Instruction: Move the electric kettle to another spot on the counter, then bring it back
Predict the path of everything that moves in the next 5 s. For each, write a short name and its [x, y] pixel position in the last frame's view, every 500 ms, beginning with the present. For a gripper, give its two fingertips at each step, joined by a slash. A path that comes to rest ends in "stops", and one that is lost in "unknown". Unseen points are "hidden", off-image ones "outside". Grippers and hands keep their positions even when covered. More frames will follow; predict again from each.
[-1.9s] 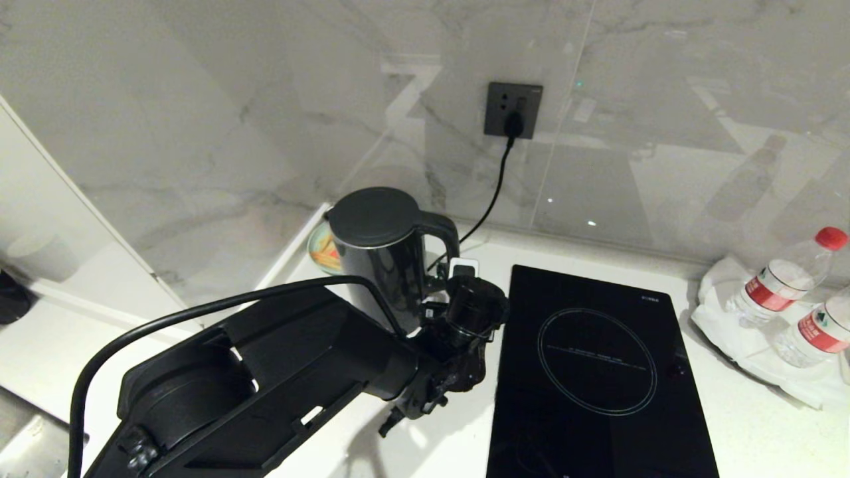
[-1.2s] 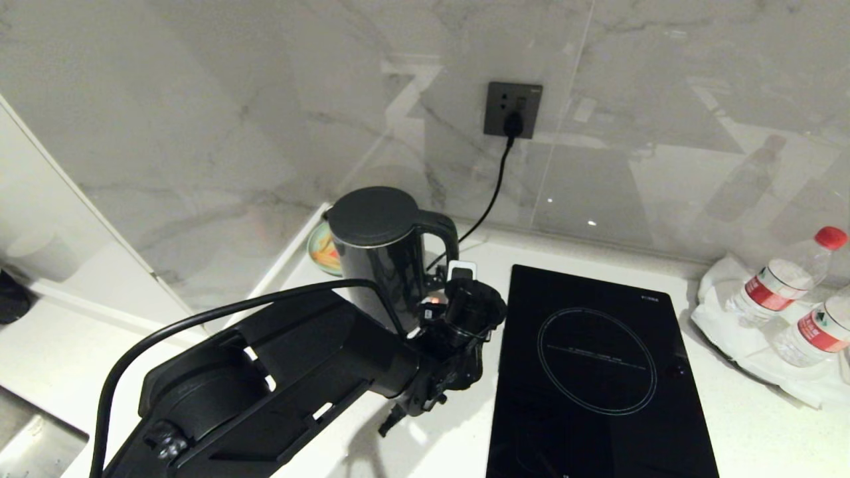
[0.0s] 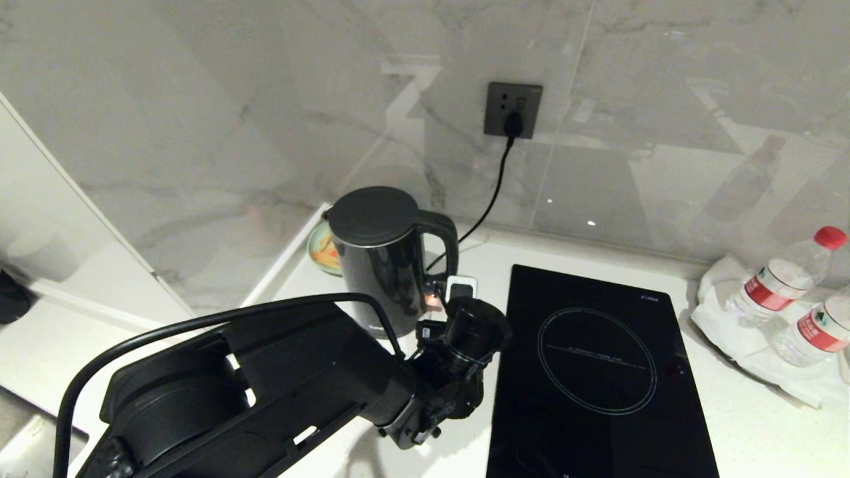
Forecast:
robot's left gripper: [434, 312]/[492, 318] [441, 313]/[498, 319] [438, 305]/[494, 308] [433, 300]/[489, 302] [432, 317]/[489, 324] [430, 305]/[500, 313] [434, 269]/[508, 271] [435, 250]/[504, 249] [440, 246]/[506, 244] [438, 237]/[501, 233] [433, 230]/[495, 227]

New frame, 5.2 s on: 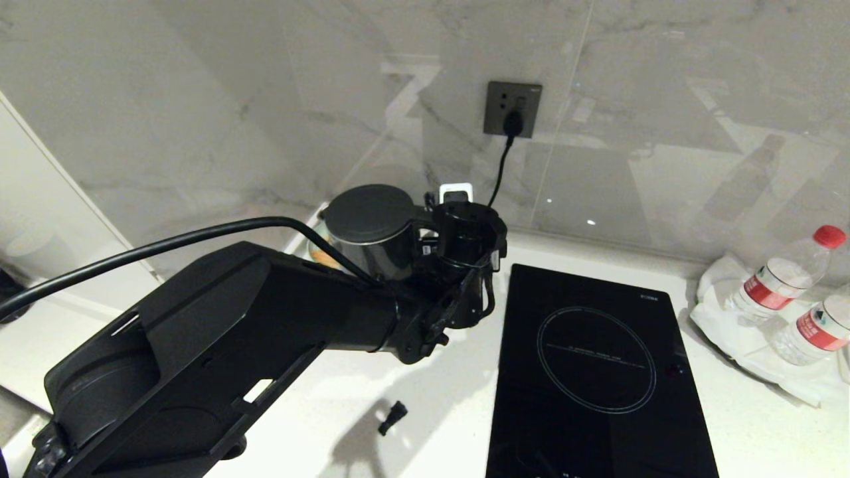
black electric kettle: [385, 259] [386, 259] [386, 257] [379, 253] [368, 247] [355, 241] [336, 241] [314, 247] [302, 248] [291, 249] [290, 256]
robot's left gripper: [431, 230]/[493, 226] [436, 232]/[484, 229] [450, 233]/[463, 233] [436, 223]/[449, 222] [430, 203]/[444, 201] [422, 183]/[437, 182] [409, 193]/[425, 193] [390, 209]/[407, 210] [381, 202]/[399, 203] stops

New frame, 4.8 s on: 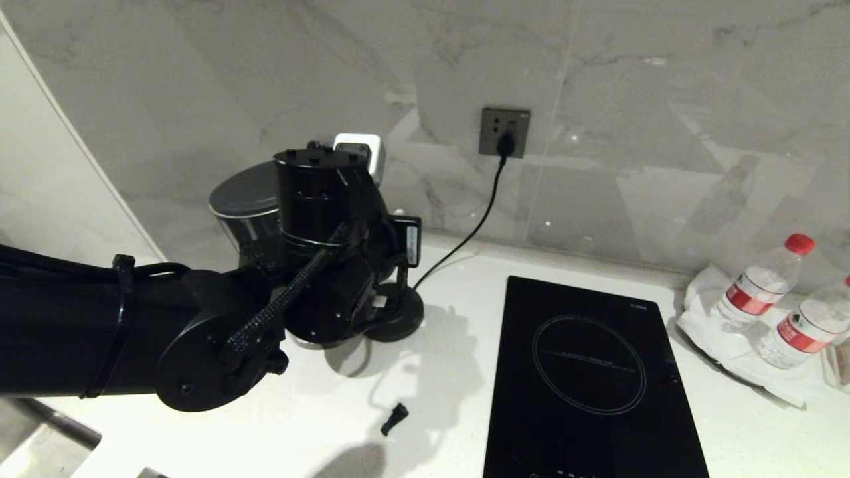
black electric kettle: [290, 254] [290, 261] [291, 274] [269, 298] [233, 327] [211, 349] [202, 365] [208, 372] [196, 376] stops
robot's left gripper: [380, 207]/[399, 208] [379, 213]/[397, 215] [377, 226]/[396, 227] [360, 253]/[378, 254] [304, 268]/[320, 267] [280, 301]/[297, 300] [272, 308]/[288, 307] [276, 323]/[291, 322] [266, 335]/[280, 334] [266, 337]/[279, 336] [249, 345]/[290, 343]

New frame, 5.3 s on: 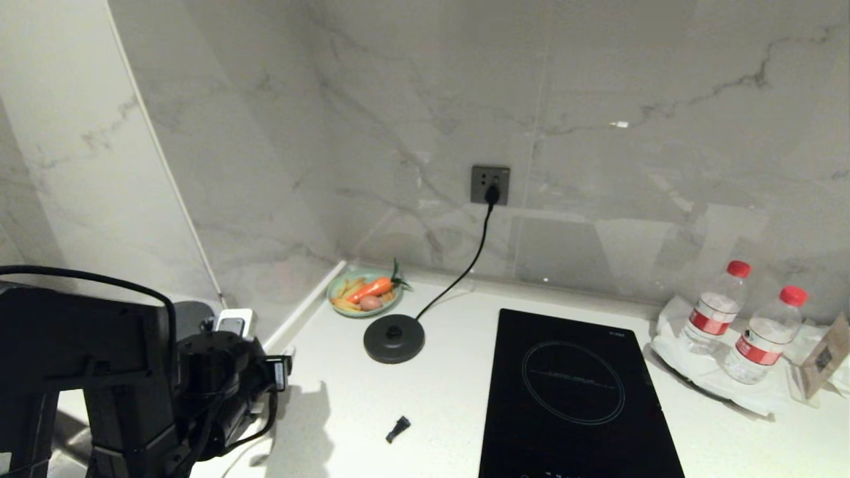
robot's left gripper: [240, 348]/[289, 345] [237, 356]/[296, 353] [229, 365]/[294, 362] [207, 377]/[279, 372] [196, 360]/[271, 354] [191, 334]/[246, 333] [207, 267]/[209, 267] [94, 259]/[98, 259] outside outside outside

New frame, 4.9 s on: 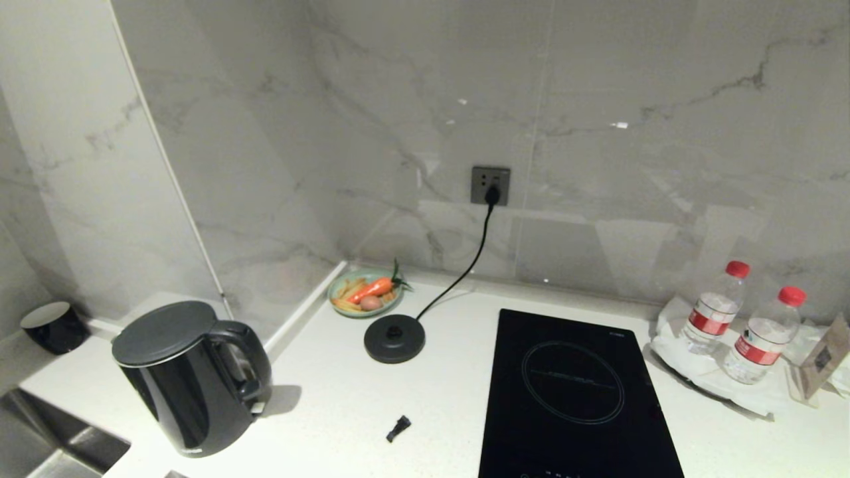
black electric kettle: [190, 378] [190, 378] [190, 378] [190, 378] [190, 378] [202, 363] [219, 341] [236, 319] [267, 307] [301, 298] [404, 295]

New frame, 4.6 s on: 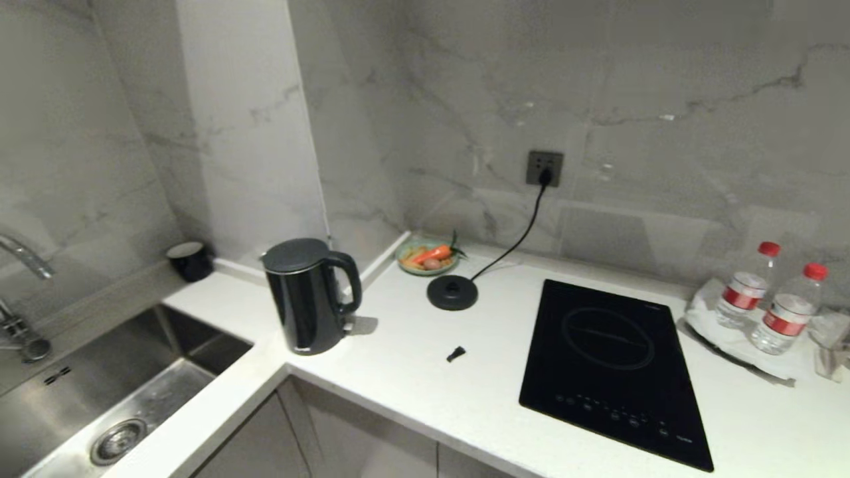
black electric kettle: [308, 296] [428, 295] [548, 294] [643, 306] [721, 327] [755, 333] [760, 323] [768, 310] [777, 293] [790, 268] [808, 230]

